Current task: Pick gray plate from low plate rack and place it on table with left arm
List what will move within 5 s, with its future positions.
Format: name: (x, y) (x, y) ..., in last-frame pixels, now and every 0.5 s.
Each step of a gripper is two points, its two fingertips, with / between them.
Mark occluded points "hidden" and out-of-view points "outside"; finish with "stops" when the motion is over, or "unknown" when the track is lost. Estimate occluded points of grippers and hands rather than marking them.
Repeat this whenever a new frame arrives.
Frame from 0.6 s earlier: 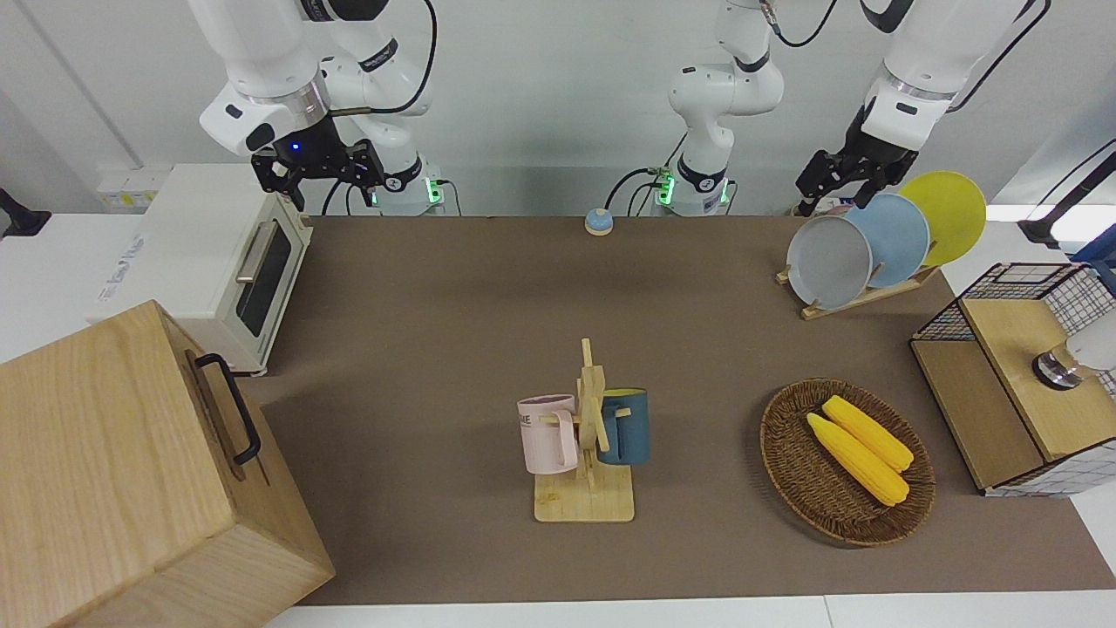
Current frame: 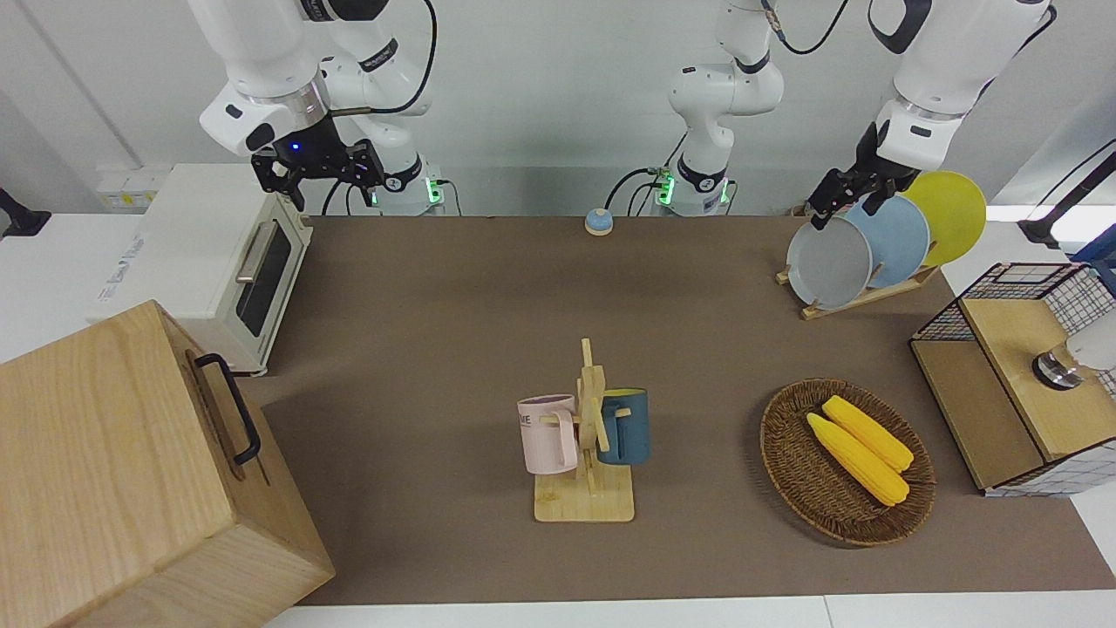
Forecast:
right gripper: (818, 227)/(868, 215) (819, 229)/(869, 216) (819, 231)/(870, 217) (821, 232)/(864, 221) (823, 231)/(853, 227) (824, 230)/(843, 233) (818, 234)/(835, 238) stops

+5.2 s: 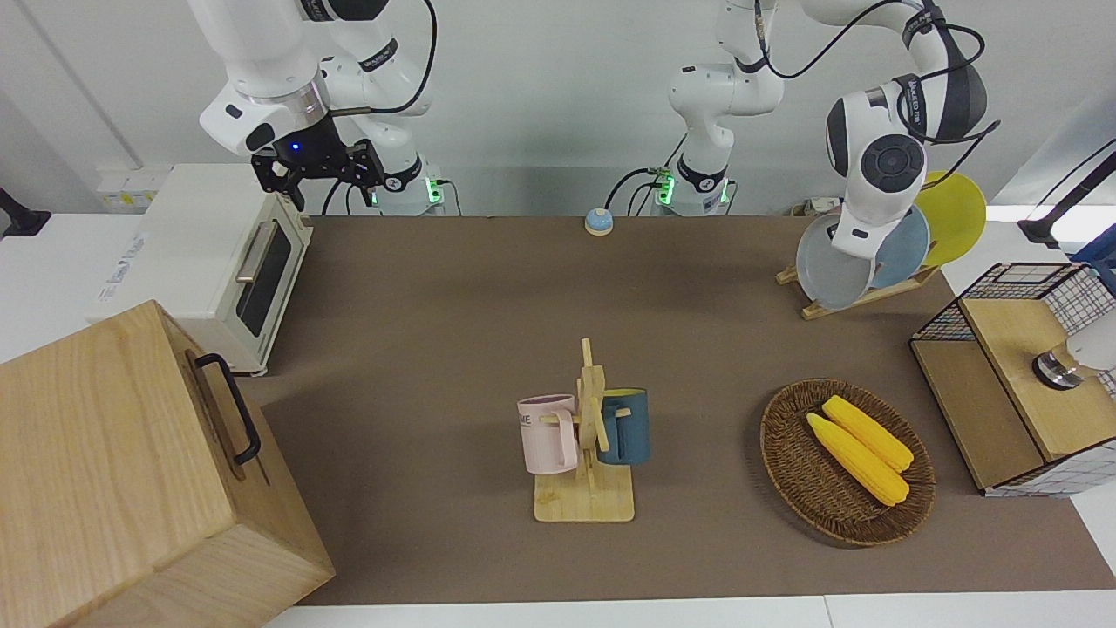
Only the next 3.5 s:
gray plate: (835, 260) (830, 245) (750, 260) (716, 285) (707, 297) (703, 306) stops
right gripper: (834, 232)/(840, 235) (832, 214)/(837, 219) (778, 229)/(783, 235) (741, 255)/(747, 262) (737, 266)/(753, 267) (741, 274)/(771, 267) (771, 267)/(816, 256) (796, 244)/(850, 232)

